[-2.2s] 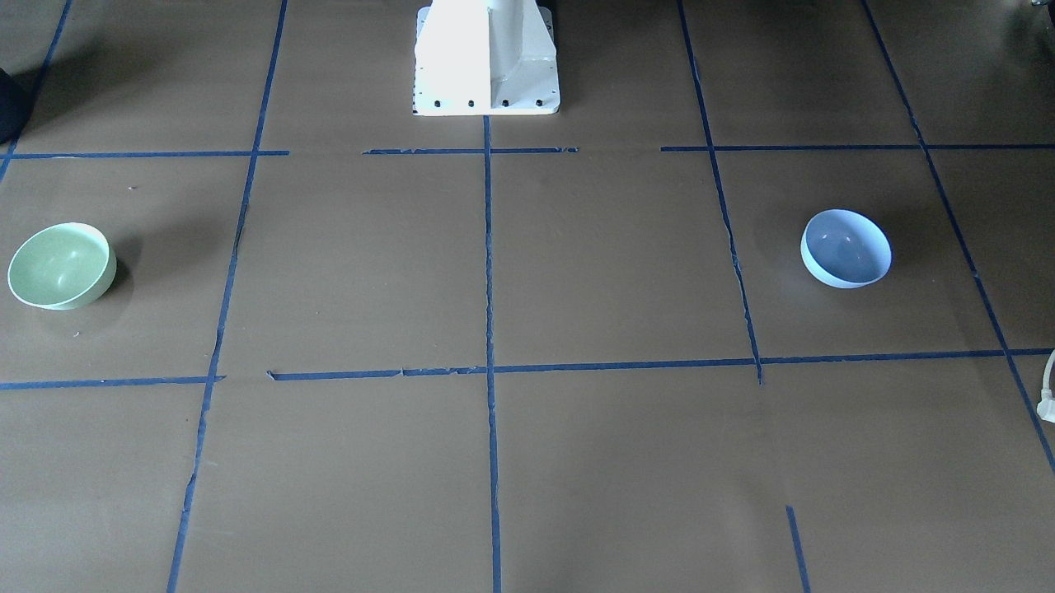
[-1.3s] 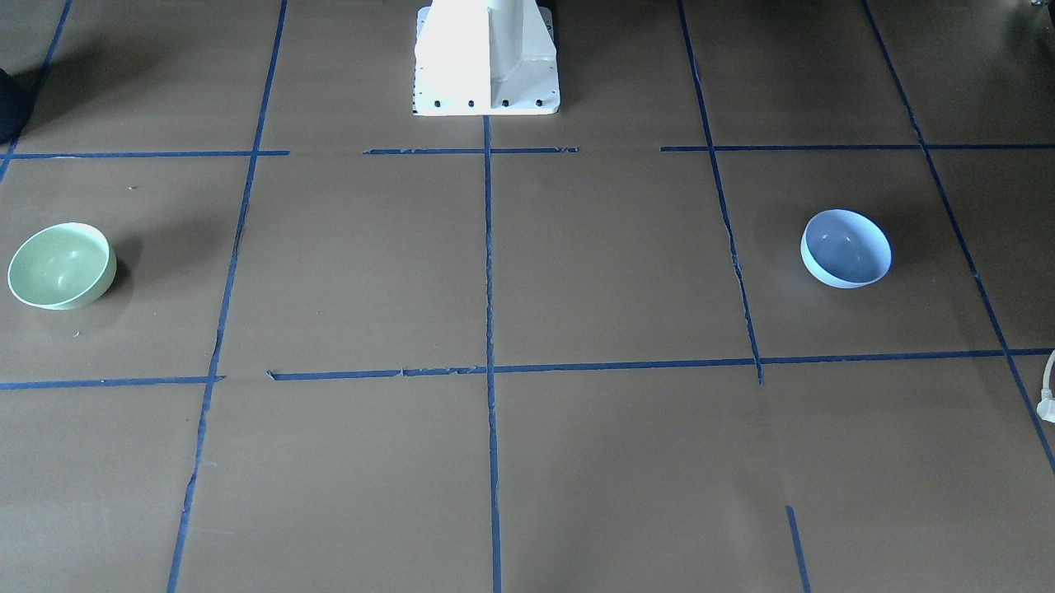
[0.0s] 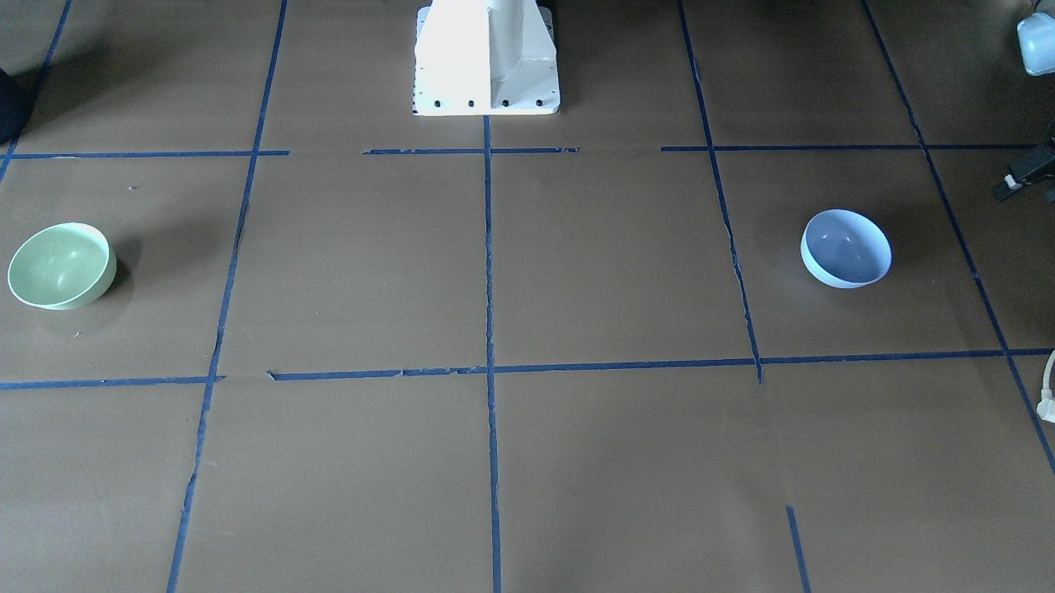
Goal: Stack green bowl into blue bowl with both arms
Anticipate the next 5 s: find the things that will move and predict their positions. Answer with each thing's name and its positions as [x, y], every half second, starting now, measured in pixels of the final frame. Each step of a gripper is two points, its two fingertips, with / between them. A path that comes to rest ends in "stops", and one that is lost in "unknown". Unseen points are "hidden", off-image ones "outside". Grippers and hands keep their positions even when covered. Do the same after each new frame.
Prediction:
blue bowl: [846, 249] [846, 249] [843, 247] [840, 245] [833, 244] [760, 252] [667, 255] [543, 250] [498, 250] stops
robot's left gripper: [1044, 198]/[996, 197] [977, 207]/[931, 208] [913, 227]/[868, 230] [893, 238]/[853, 242] [864, 241]/[859, 242] [817, 241]/[815, 241] [677, 253]/[675, 253] [554, 240]/[552, 241] [529, 241]/[526, 242] [547, 244]/[516, 249] [588, 243]/[537, 252]

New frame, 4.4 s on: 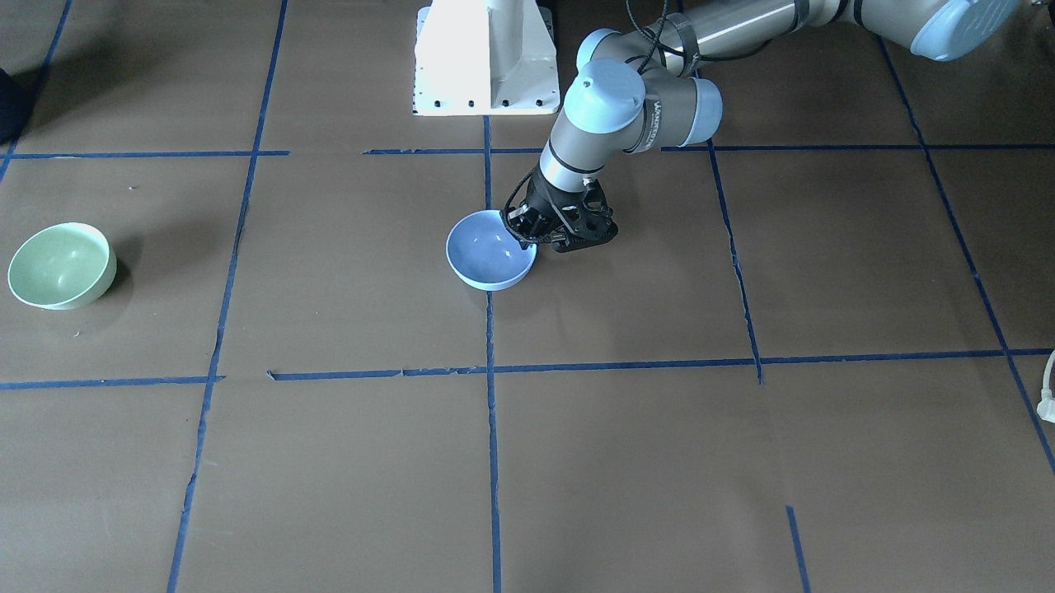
green bowl: [63, 267] [63, 267] [63, 267] [63, 267] [63, 267] [65, 267] [70, 267] [150, 270] [247, 275] [357, 261] [475, 233]
robot's left gripper: [537, 243]/[519, 246] [575, 247]/[526, 256] [636, 209]/[580, 217] [715, 173]/[652, 178] [741, 168]/[677, 174] [745, 169]/[680, 174] [747, 170]/[683, 175] [753, 172]/[689, 179] [781, 179]/[717, 188] [847, 198]/[779, 206] [931, 212]/[859, 217]
robot's right gripper: outside outside outside outside [39, 258]/outside [56, 265]/[9, 265] [49, 273]/[42, 273] [72, 278]/[69, 278] [180, 290]/[178, 290] [368, 268]/[366, 269] [456, 242]/[454, 243]

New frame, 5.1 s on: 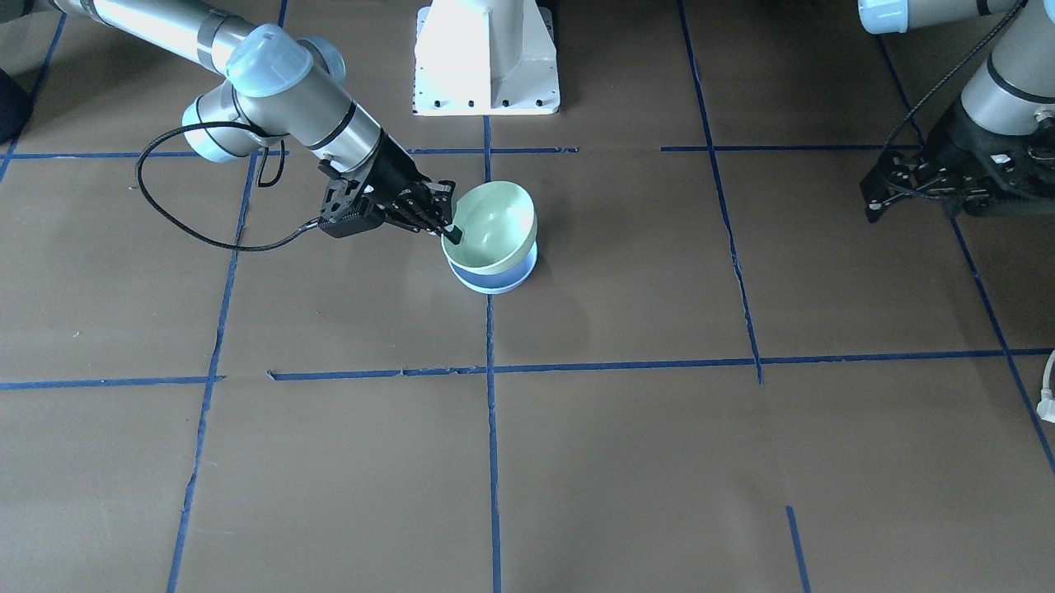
green bowl: [490, 229] [489, 240] [488, 250] stops
robot's left gripper: [939, 213]/[867, 217] [962, 218]/[889, 221] [972, 218]/[899, 222] [982, 220]/[908, 222] outside/[988, 223] outside outside outside stops
robot's right gripper: [459, 240]/[457, 241] [462, 241]/[460, 241] [474, 245]/[448, 249] [453, 263]/[402, 266] [359, 269]/[295, 270] [186, 282]/[112, 292] outside outside outside outside outside

